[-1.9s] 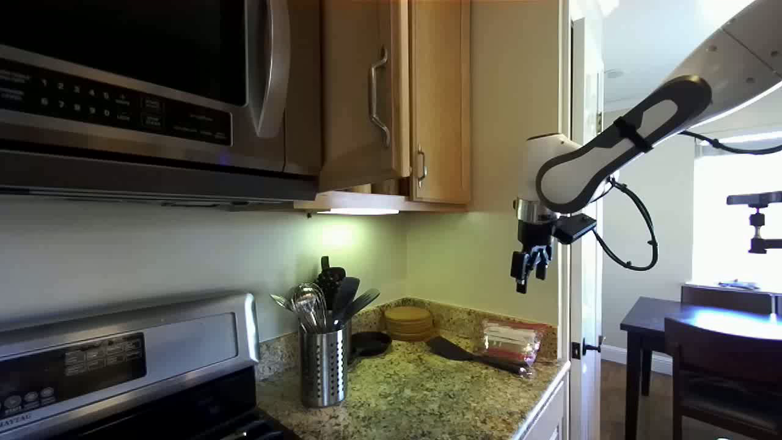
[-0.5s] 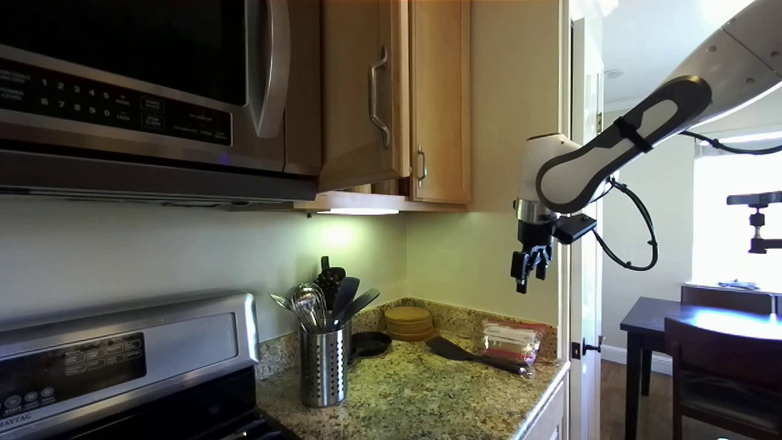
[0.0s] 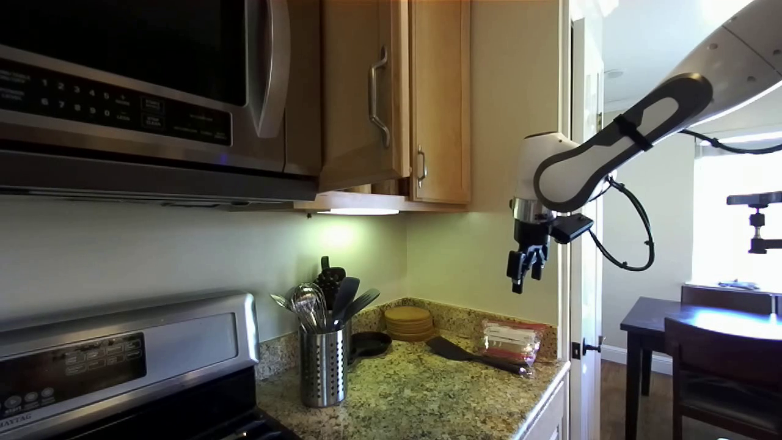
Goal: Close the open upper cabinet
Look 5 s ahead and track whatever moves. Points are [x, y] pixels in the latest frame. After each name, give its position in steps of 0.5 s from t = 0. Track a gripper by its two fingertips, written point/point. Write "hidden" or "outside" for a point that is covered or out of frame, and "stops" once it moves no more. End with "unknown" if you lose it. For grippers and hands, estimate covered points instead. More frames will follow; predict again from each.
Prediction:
gripper: [535, 276]/[519, 289] [510, 264]/[492, 275] [479, 234]/[462, 242] [459, 205]/[442, 205] [461, 195]/[445, 193] [456, 180]/[442, 175] [457, 152]/[448, 141] [452, 116]/[450, 91] [442, 89]/[443, 57] [417, 86]/[414, 54] [409, 87]/[392, 68]

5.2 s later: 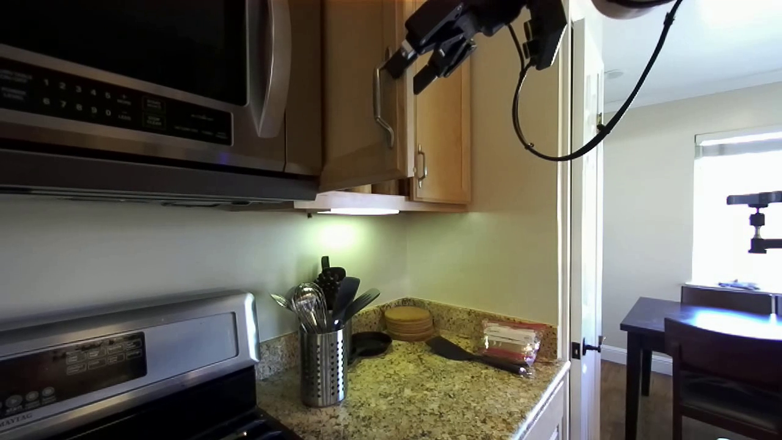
wooden cabinet door with metal handle: [368, 92] [377, 92] [386, 93] [393, 94] [398, 95] stops
gripper: [411, 88]/[390, 73] [413, 87]/[390, 74] [431, 104]/[409, 95] [469, 133]/[451, 129] [486, 130]/[475, 122] [512, 119]/[505, 107] [503, 98]/[499, 84] [479, 79]/[470, 66] [464, 80]/[451, 72] [473, 87]/[458, 85] [475, 100]/[459, 101]

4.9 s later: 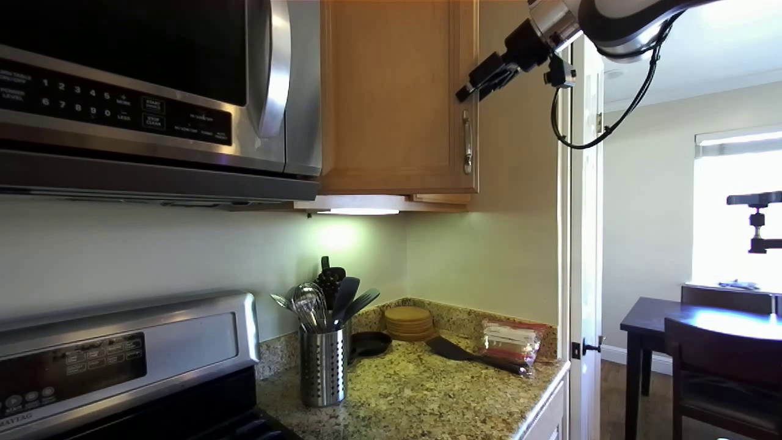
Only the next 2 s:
wooden cabinet door with metal handle: [400, 97] [393, 98] [384, 98] stops
gripper: [475, 97]/[459, 98] [473, 121]/[455, 128] [467, 113]/[448, 114] [467, 96]/[450, 88] [481, 154]/[466, 150]

